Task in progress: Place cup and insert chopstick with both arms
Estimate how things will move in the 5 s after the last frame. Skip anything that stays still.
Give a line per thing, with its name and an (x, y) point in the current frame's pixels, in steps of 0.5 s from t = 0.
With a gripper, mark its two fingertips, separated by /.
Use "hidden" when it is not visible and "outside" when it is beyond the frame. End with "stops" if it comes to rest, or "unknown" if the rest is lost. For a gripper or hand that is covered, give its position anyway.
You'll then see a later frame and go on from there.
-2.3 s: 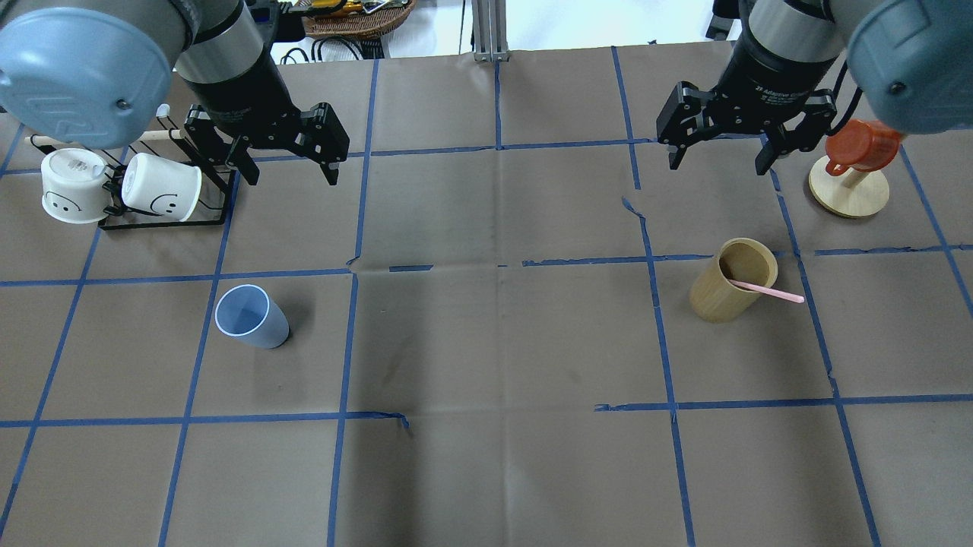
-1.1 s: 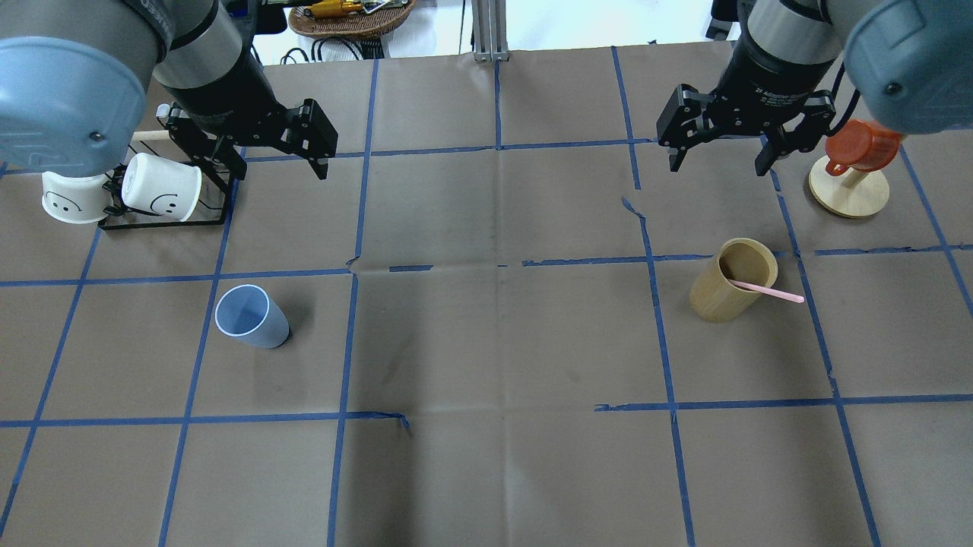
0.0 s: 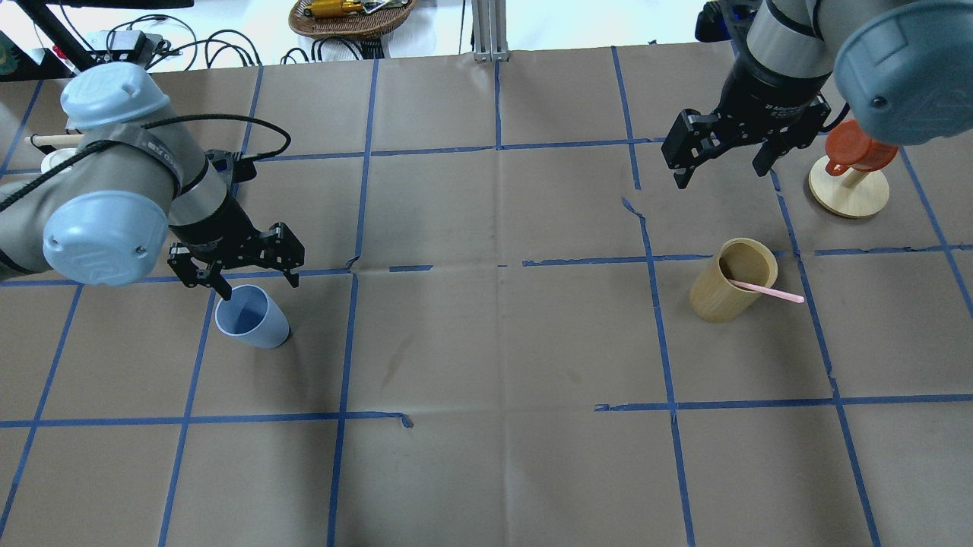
light blue cup: (252, 316) (252, 316) (256, 310) (270, 288) (341, 254) (428, 233) (488, 239) stops
robot's left gripper: (230, 295)/(293, 283) (251, 325)/(304, 317) (271, 323)/(290, 320) (283, 302)/(285, 302) (348, 248)/(351, 248) (474, 216)/(477, 216) (507, 235)/(510, 235) (509, 238)/(514, 237) (487, 218)/(533, 210) (447, 175)/(512, 169) (331, 159)/(403, 156)
robot's right gripper: (683, 182)/(756, 172) (720, 179)/(790, 172) (753, 198)/(828, 190) (759, 226)/(834, 219) (741, 251)/(812, 244) (733, 263)/(801, 256) (738, 274)/(803, 269) (742, 287)/(798, 283) (759, 307)/(780, 305) (767, 306)/(776, 306) (771, 300)/(778, 300)

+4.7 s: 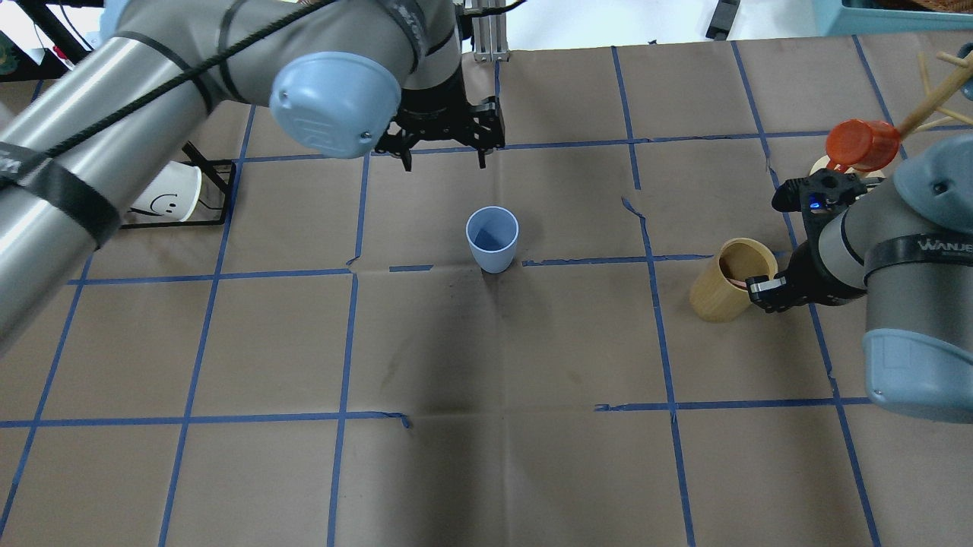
pink chopstick: (762, 287) (762, 284) (763, 275) (770, 258) (790, 224) (759, 186) (658, 144) (573, 174) (516, 197) (508, 208) (500, 218)
robot's left gripper: (412, 166)/(480, 163) (283, 167)/(358, 161) (206, 179)/(287, 172) (196, 189)/(279, 183) (195, 197)/(278, 189) stops
robot's right gripper: (768, 304)/(777, 303) (772, 300)/(779, 299) (777, 293)/(784, 292) (800, 267)/(807, 266) (826, 233)/(834, 233) (807, 192)/(815, 192) (667, 144)/(675, 143) (544, 185)/(552, 185) (511, 206)/(519, 206) (501, 209)/(508, 208) (498, 218)/(505, 218)

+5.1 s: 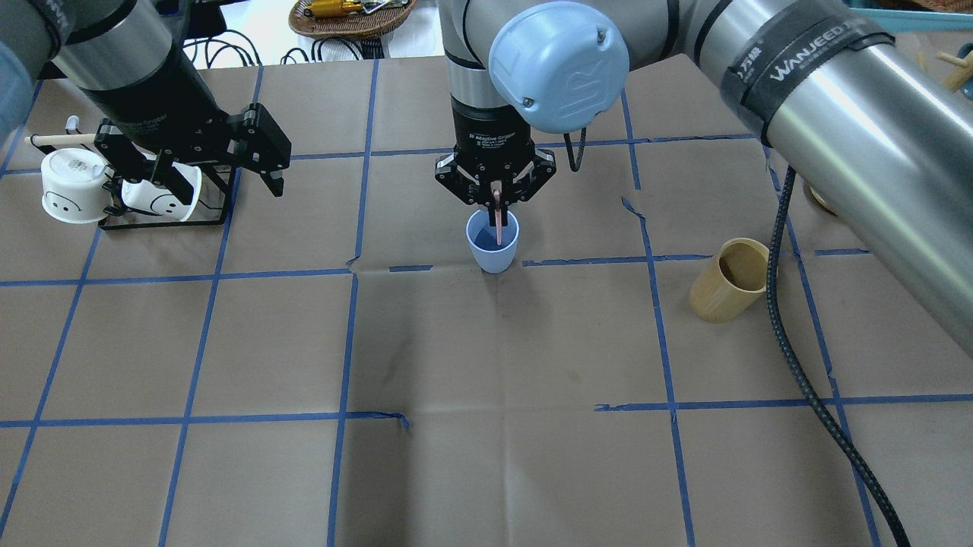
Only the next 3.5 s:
pink chopstick: (499, 220) (498, 230) (498, 240) (497, 248) stops
robot's right gripper: (498, 220)/(505, 220) (496, 228)/(505, 227) (480, 217)/(527, 215) (542, 149)/(615, 144) (672, 145)/(755, 142) (707, 173)/(794, 171) (702, 195)/(788, 195) (700, 209)/(787, 210)

